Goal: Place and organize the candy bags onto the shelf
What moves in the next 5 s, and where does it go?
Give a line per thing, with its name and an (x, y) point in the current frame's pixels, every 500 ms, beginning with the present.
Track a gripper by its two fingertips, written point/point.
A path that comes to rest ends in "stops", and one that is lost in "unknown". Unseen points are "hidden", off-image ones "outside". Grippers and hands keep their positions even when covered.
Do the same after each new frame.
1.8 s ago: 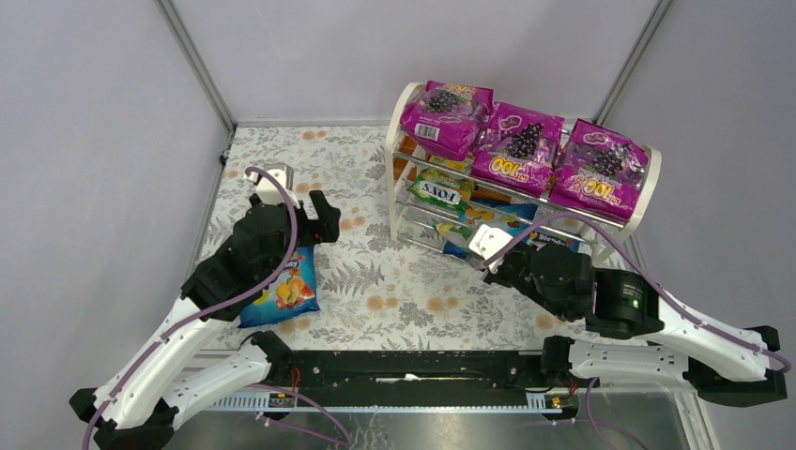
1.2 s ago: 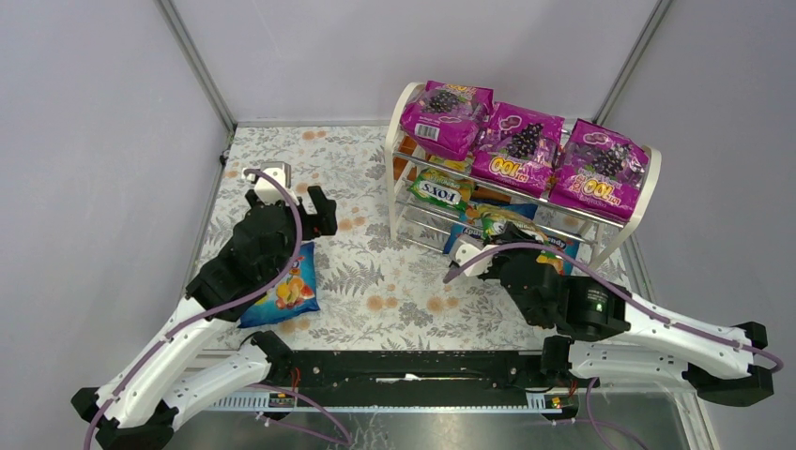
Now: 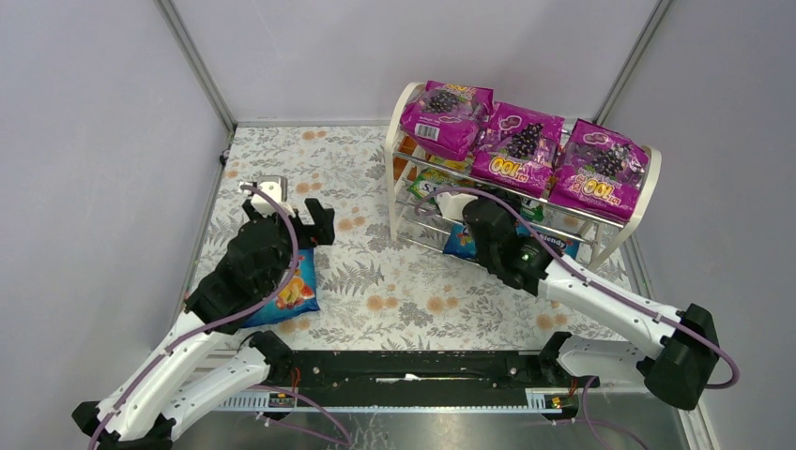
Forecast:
blue fruit candy bag: (281, 286) (281, 286) (281, 286) (281, 286) (281, 286) (280, 287) (279, 291) (328, 285) (374, 277) stops
robot's left gripper: (292, 209)/(332, 209) (289, 209)/(329, 209) (290, 209)/(330, 208) (293, 208)/(333, 208) (297, 212)/(336, 208) (299, 267)/(329, 258) (294, 293)/(318, 284) (360, 282)/(362, 282) (379, 286)/(415, 285) (330, 309)/(352, 290) (353, 303)/(358, 296)
robot's right gripper: (510, 189)/(512, 185) (510, 182)/(511, 178) (502, 200)/(506, 190) (500, 223)/(514, 197) (466, 263)/(485, 224) (439, 284)/(455, 251) (461, 276)/(481, 244) (475, 271)/(502, 243) (469, 272)/(495, 244) (449, 269)/(473, 245) (418, 308)/(436, 278)

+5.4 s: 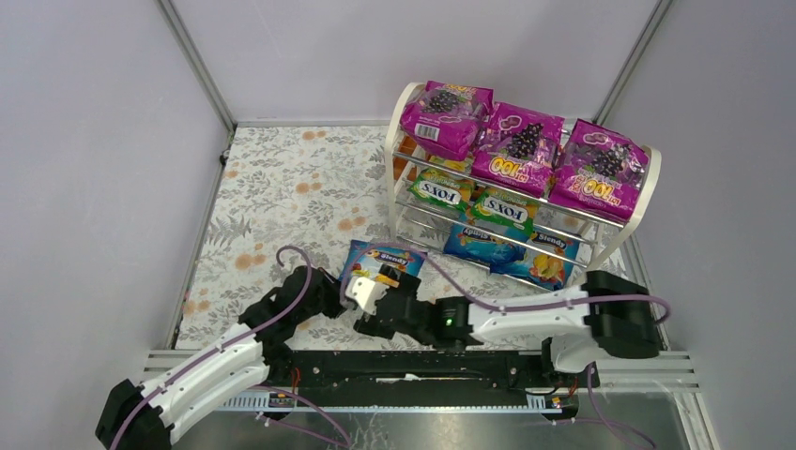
blue fruit candy bag: (379, 276) (383, 278) (384, 276) (386, 274) (393, 272) (403, 263) (411, 248) (422, 239) (428, 232) (429, 225) (429, 220)
robot's left gripper: (363, 293)/(363, 293) (369, 294)/(369, 294) (366, 289)/(366, 289) (366, 284)/(366, 284) (317, 257)/(341, 244) (246, 223)/(280, 209) (233, 229)/(269, 214) stops
robot's right gripper: (374, 312)/(390, 277) (373, 301)/(382, 271) (375, 287)/(383, 265) (375, 278)/(376, 274) (386, 274)/(387, 271) (403, 269)/(404, 266) (409, 244)/(409, 242) (420, 231)/(419, 228) (433, 222)/(432, 219) (437, 215)/(436, 212) (434, 204)/(433, 201)

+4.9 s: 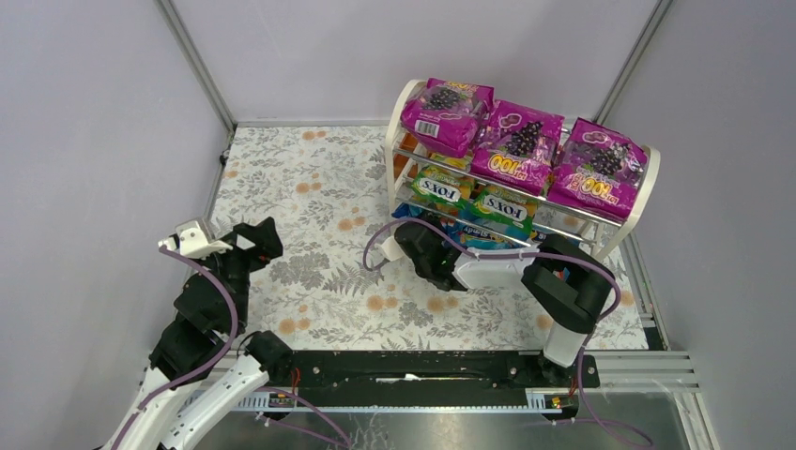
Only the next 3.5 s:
robot's left gripper: (236, 230)/(270, 217) (236, 230)/(271, 217) (237, 230)/(271, 217) (237, 230)/(272, 217) (239, 229)/(275, 216) (245, 228)/(282, 215) (252, 208)/(291, 194) (246, 119)/(281, 108)
robot's right gripper: (434, 205)/(433, 202) (439, 202)/(438, 200) (436, 198)/(435, 196) (429, 210)/(428, 201) (423, 242)/(425, 220) (427, 252)/(432, 228) (423, 252)/(450, 215) (609, 214)/(638, 184)

